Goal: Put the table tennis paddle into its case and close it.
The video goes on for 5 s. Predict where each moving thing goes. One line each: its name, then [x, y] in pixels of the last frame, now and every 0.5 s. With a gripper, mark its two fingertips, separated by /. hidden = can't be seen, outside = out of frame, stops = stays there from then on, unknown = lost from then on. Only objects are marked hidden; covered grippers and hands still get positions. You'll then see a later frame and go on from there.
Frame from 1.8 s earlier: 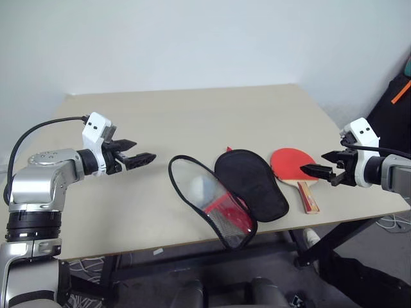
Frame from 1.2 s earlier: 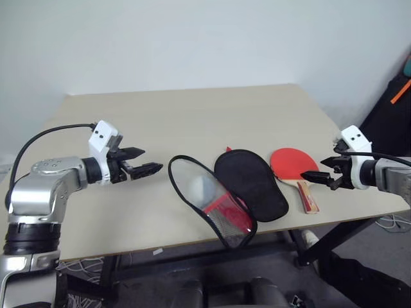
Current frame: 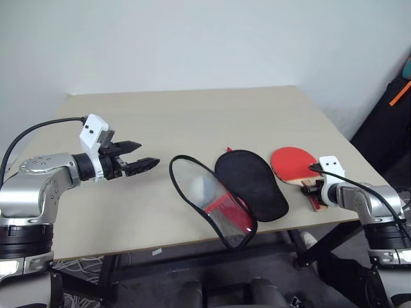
red table tennis paddle: [299, 175] [283, 175] [263, 178] [247, 180] [247, 180] [247, 180] [248, 181] [249, 181] [252, 181] [253, 182] [259, 182]
red and black paddle case: [229, 195] [229, 195] [229, 195] [229, 195] [229, 195] [237, 189] [248, 184] [253, 185] [255, 186] [257, 186] [262, 187]
blue and white plush zipper charm: [202, 191] [202, 191] [202, 191] [202, 191] [202, 191] [202, 191] [202, 192] [204, 190] [208, 189] [211, 188] [216, 187]
left gripper: [160, 160]/[142, 145] [161, 161]/[143, 146] [162, 162]/[144, 147] [163, 162]/[145, 148] [162, 170]/[145, 157] [189, 167]/[172, 153] [233, 168]/[216, 154] [247, 200]/[230, 188] [257, 213]/[244, 206] [269, 214]/[258, 208] [277, 209]/[267, 205]
right gripper: [301, 190]/[311, 184] [286, 191]/[296, 185] [268, 194]/[277, 188] [253, 196]/[263, 189] [265, 178]/[279, 168] [272, 162]/[289, 150] [286, 169]/[298, 149] [294, 182]/[300, 155] [282, 187]/[289, 160] [276, 186]/[284, 161] [274, 185]/[283, 159]

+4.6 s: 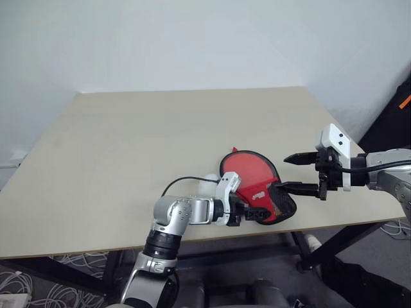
red table tennis paddle: [254, 182] [258, 182] [255, 183] [249, 187] [243, 195] [244, 203] [250, 208] [249, 211] [250, 211] [248, 211] [245, 211]
red and black paddle case: [257, 186] [261, 187] [257, 187] [251, 192] [243, 200] [245, 209] [251, 214] [250, 217] [251, 218] [249, 218] [246, 218]
blue and white plush zipper charm: [211, 188] [215, 187] [211, 188] [204, 189] [196, 189] [192, 187] [194, 188] [194, 189] [195, 189] [193, 189] [191, 190]
left gripper: [271, 214]/[260, 209] [276, 209]/[266, 205] [267, 210]/[257, 206] [248, 215]/[240, 211] [229, 223]/[223, 219] [232, 234]/[226, 230] [241, 240]/[234, 235] [240, 245]/[234, 240] [242, 221]/[234, 215] [247, 211]/[236, 211] [248, 223]/[235, 225]
right gripper: [275, 186]/[283, 160] [277, 187]/[286, 161] [291, 196]/[297, 169] [292, 197]/[297, 169] [292, 199]/[295, 170] [287, 201]/[290, 171] [286, 200]/[290, 171] [285, 200]/[289, 170] [280, 196]/[283, 167] [259, 169]/[267, 145] [213, 156]/[223, 136]

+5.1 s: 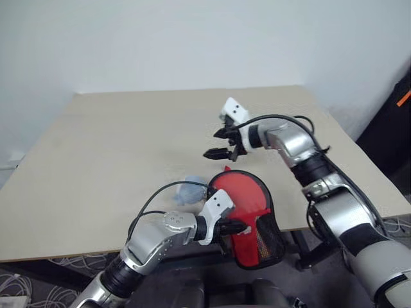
red table tennis paddle: [245, 211] [242, 211] [243, 211] [243, 209] [243, 207] [244, 206] [240, 203] [240, 203] [243, 202] stops
red and black paddle case: [246, 218] [243, 218] [244, 217] [244, 215] [244, 213] [245, 212] stops
blue and white plush zipper charm: [190, 190] [187, 191] [190, 195] [189, 193] [184, 186] [180, 184] [188, 166] [205, 158] [223, 150] [227, 148] [215, 157]
left gripper: [248, 227]/[235, 228] [246, 229]/[233, 230] [246, 227]/[234, 229] [247, 225]/[235, 227] [248, 222]/[235, 224] [249, 220]/[236, 222] [243, 217]/[231, 219] [241, 216]/[229, 218] [238, 214]/[227, 216] [238, 214]/[226, 216] [233, 214]/[220, 214]
right gripper: [203, 155]/[213, 135] [186, 182]/[195, 162] [188, 193]/[195, 173] [190, 189]/[194, 177] [187, 181]/[192, 173] [184, 178]/[190, 172] [193, 161]/[198, 157] [204, 156]/[209, 153] [220, 148]/[225, 145] [223, 146]/[229, 144] [216, 153]/[221, 150]

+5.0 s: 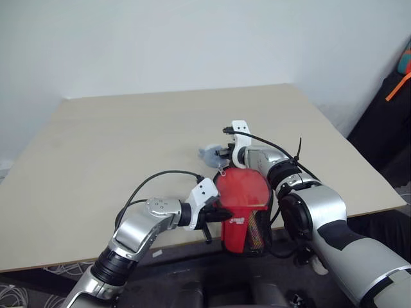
red table tennis paddle: [244, 203] [244, 203] [244, 203] [245, 203] [246, 203] [247, 203] [252, 203] [254, 204] stops
red and black paddle case: [243, 209] [243, 209] [243, 209] [245, 209] [245, 209] [246, 209] [251, 209] [254, 210] stops
blue and white plush zipper charm: [215, 157] [213, 157] [213, 156] [227, 148] [240, 144] [257, 145] [279, 149] [290, 162] [292, 171] [290, 174] [292, 174]
left gripper: [233, 214]/[220, 214] [239, 196]/[227, 199] [241, 197]/[230, 200] [241, 197]/[230, 200] [241, 198]/[230, 200] [242, 198]/[231, 200] [245, 200]/[233, 203] stops
right gripper: [216, 153]/[221, 150] [214, 153]/[219, 150] [215, 153]/[220, 150] [225, 145]/[231, 142] [237, 141]/[243, 139] [253, 141]/[259, 139] [277, 147]/[283, 145] [291, 161]/[296, 158] [295, 172]/[300, 169] [291, 179]/[300, 171] [289, 171]/[304, 159]

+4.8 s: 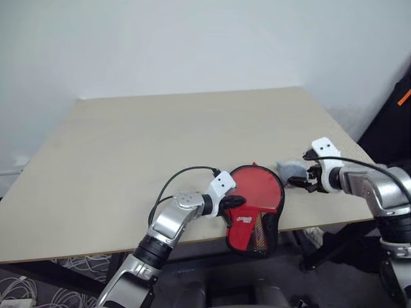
blue and white plush zipper charm: [292, 174] [293, 175] [294, 180] [295, 184] [296, 185] [297, 184] [296, 183] [300, 180] [305, 188] [309, 207] [312, 228]
left gripper: [247, 200]/[235, 203] [248, 199]/[236, 201] [247, 199]/[236, 201] [249, 199]/[238, 201] [250, 198]/[239, 200] [252, 193]/[241, 196] [261, 189]/[249, 192] [267, 189]/[255, 191] [267, 189]/[255, 192] [268, 191]/[256, 193] [269, 193]/[257, 195]
right gripper: [287, 180]/[302, 169] [292, 157]/[306, 144] [292, 173]/[306, 160] [289, 185]/[302, 170] [289, 187]/[299, 176] [290, 184]/[298, 178] [290, 184]/[297, 177] [294, 180]/[302, 174] [300, 189]/[307, 184] [305, 209]/[312, 203] [309, 231]/[316, 224]

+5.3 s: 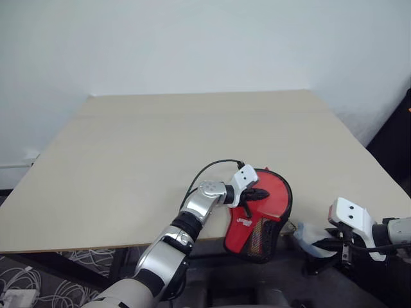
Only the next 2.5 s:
blue and white plush zipper charm: [315, 240] [312, 243] [306, 251] [300, 257] [288, 236] [277, 215]
left gripper: [270, 194]/[258, 196] [268, 194]/[256, 196] [266, 195]/[254, 197] [262, 194]/[250, 195] [250, 190]/[240, 183] [238, 185]/[229, 172]
right gripper: [311, 244]/[319, 236] [311, 247]/[315, 238] [307, 255]/[307, 245] [301, 260]/[299, 248] [284, 234]/[286, 214] [266, 207]/[273, 180]

